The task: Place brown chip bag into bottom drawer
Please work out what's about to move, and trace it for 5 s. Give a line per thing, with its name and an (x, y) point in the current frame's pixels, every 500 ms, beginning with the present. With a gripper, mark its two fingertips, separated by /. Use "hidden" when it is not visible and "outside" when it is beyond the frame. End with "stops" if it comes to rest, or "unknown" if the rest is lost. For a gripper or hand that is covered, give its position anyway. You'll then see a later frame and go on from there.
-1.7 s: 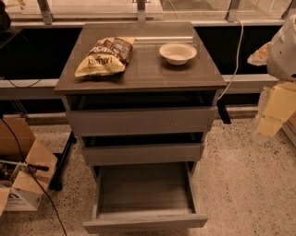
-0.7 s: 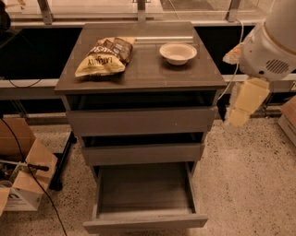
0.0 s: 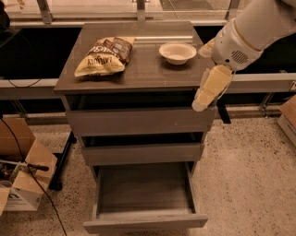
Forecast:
brown chip bag: (106, 57) (106, 57) (106, 57) (106, 57) (106, 57) (106, 57) (105, 56) (105, 56) (109, 58) (113, 63) (115, 80)
robot gripper: (197, 107)/(200, 52) (188, 108)/(193, 54) (178, 108)/(186, 55) (154, 98)/(163, 53) (131, 87)/(139, 50) (112, 79)/(121, 47) (108, 74)/(115, 49) (108, 70)/(114, 53) (115, 67)/(118, 58) (121, 69)/(123, 64) (123, 85)/(126, 78)

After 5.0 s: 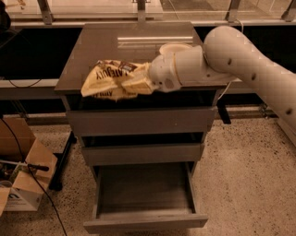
brown chip bag: (115, 80) (149, 139) (166, 159) (175, 159) (171, 156) (164, 154) (164, 159) (164, 159) (163, 162) (162, 171) (160, 187)
robot gripper: (123, 85)/(126, 78) (156, 120)/(156, 113) (173, 134)/(172, 127) (183, 138)/(183, 131) (178, 140)/(178, 133) (169, 142)/(169, 137) (169, 148)/(169, 142) (170, 151)/(170, 147) (168, 156)/(168, 151) (165, 165)/(165, 160) (164, 180)/(164, 176)

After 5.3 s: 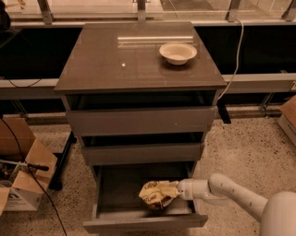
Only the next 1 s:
brown chip bag: (158, 195) (154, 199) (154, 201)
robot gripper: (161, 190)/(161, 186) (157, 196)/(158, 190) (155, 199)/(157, 189)

